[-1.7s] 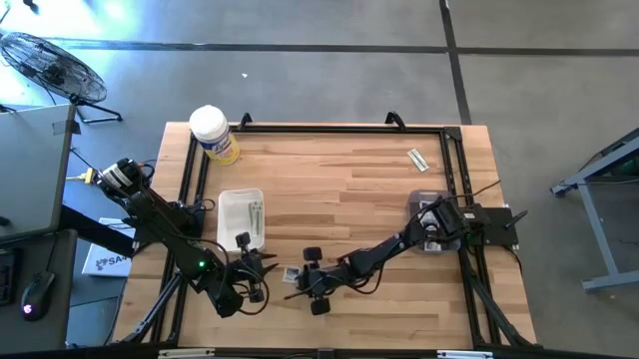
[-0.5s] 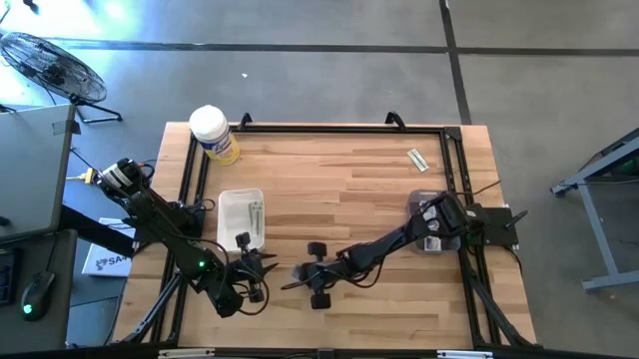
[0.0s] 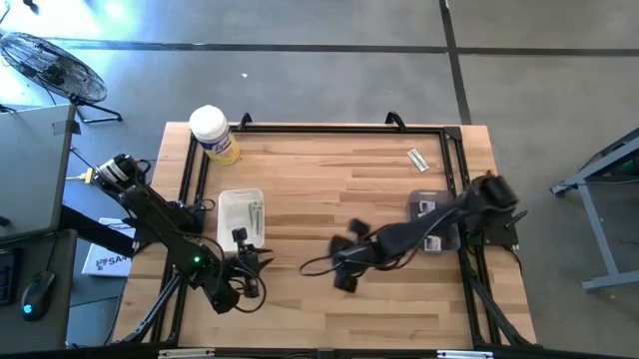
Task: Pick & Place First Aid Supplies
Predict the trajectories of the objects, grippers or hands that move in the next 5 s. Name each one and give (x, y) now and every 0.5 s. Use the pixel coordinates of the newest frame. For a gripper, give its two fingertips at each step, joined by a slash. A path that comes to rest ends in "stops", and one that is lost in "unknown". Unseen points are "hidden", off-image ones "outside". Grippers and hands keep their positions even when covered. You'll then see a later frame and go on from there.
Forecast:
robot's left gripper: (273, 252)/(274, 259) (272, 255)/(273, 261) (272, 254)/(273, 261) (272, 254)/(273, 261) (272, 257)/(272, 264) (271, 258)/(271, 265) (271, 258)/(271, 265) (271, 257)/(271, 264) (267, 246)/(267, 253) (264, 236)/(265, 244) (264, 238)/(264, 246)
robot's right gripper: (335, 258)/(335, 258) (400, 230)/(400, 230) (428, 235)/(428, 235) (430, 240)/(430, 240) (429, 242)/(430, 242) (429, 245)/(429, 245) (427, 245)/(430, 245) (431, 241)/(435, 240) (415, 199)/(419, 198) (410, 155)/(414, 155) (414, 157)/(417, 157)

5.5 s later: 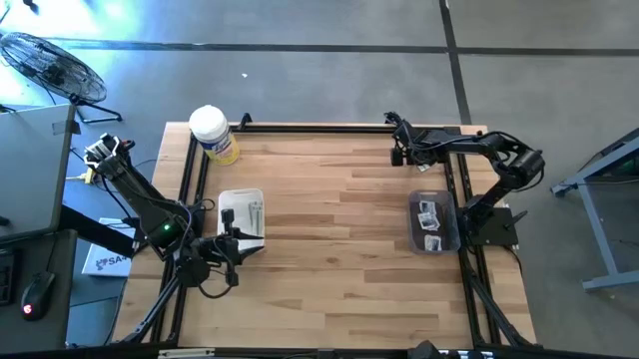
wrapped adhesive bandage: (418, 160) (406, 165) (395, 170) hidden (352, 204) (332, 225) (326, 233) stops
robot's left gripper: (264, 239)/(264, 246) (264, 238)/(265, 246) (264, 238)/(265, 246) (265, 240)/(266, 248) (266, 241)/(267, 249) (268, 242)/(269, 250) (285, 234)/(286, 241) (314, 234)/(316, 240) (329, 246)/(330, 257) (329, 239)/(330, 249) (326, 241)/(327, 249)
robot's right gripper: (415, 158)/(419, 158) (414, 160)/(417, 160) (385, 173)/(387, 173) (366, 191)/(369, 190) (356, 209)/(357, 207) (330, 231)/(331, 229) (312, 234)/(313, 232) (345, 240)/(345, 238) (351, 240)/(352, 237) stops

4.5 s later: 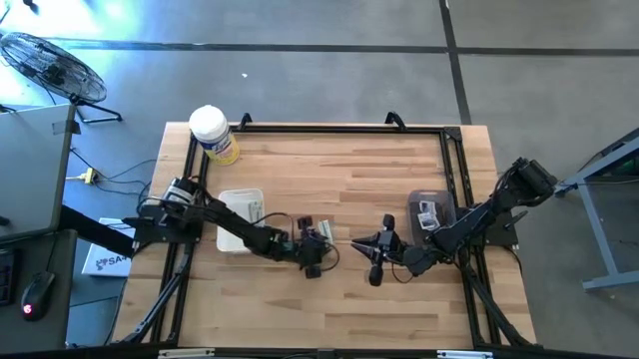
wrapped adhesive bandage: (326, 233) (326, 233) (326, 234) (324, 235) hidden hidden hidden hidden hidden hidden (254, 217)
robot's left gripper: (329, 239)/(330, 249) (326, 241)/(327, 249) (326, 247)/(326, 250) (326, 245)/(326, 245) (294, 251)/(294, 251) (256, 230)/(256, 230) (256, 222)/(256, 222) (256, 226)/(256, 226) (260, 219)/(259, 224) (253, 222)/(252, 229) (254, 229)/(253, 238)
robot's right gripper: (351, 246)/(352, 243) (351, 245)/(352, 242) (351, 245)/(352, 243) (351, 247)/(352, 244) (352, 247)/(353, 244) (352, 246)/(353, 244) (352, 246)/(353, 244) (352, 246)/(353, 244) (352, 246)/(353, 243) (352, 251)/(354, 247) (348, 259)/(349, 255)

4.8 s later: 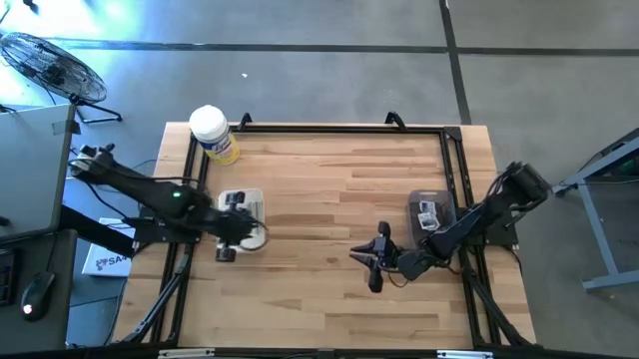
robot's left gripper: (254, 227)/(253, 235) (264, 230)/(263, 238) (270, 208)/(271, 217) (266, 201)/(266, 209) (257, 199)/(258, 207) (241, 193)/(241, 201) (245, 197)/(246, 204) (250, 206)/(250, 209) (249, 197)/(249, 197) stops
robot's right gripper: (350, 256)/(350, 251) (347, 251)/(347, 250) (365, 210)/(365, 210) (382, 208)/(382, 208) (398, 213)/(398, 213) (400, 208)/(400, 208) stops

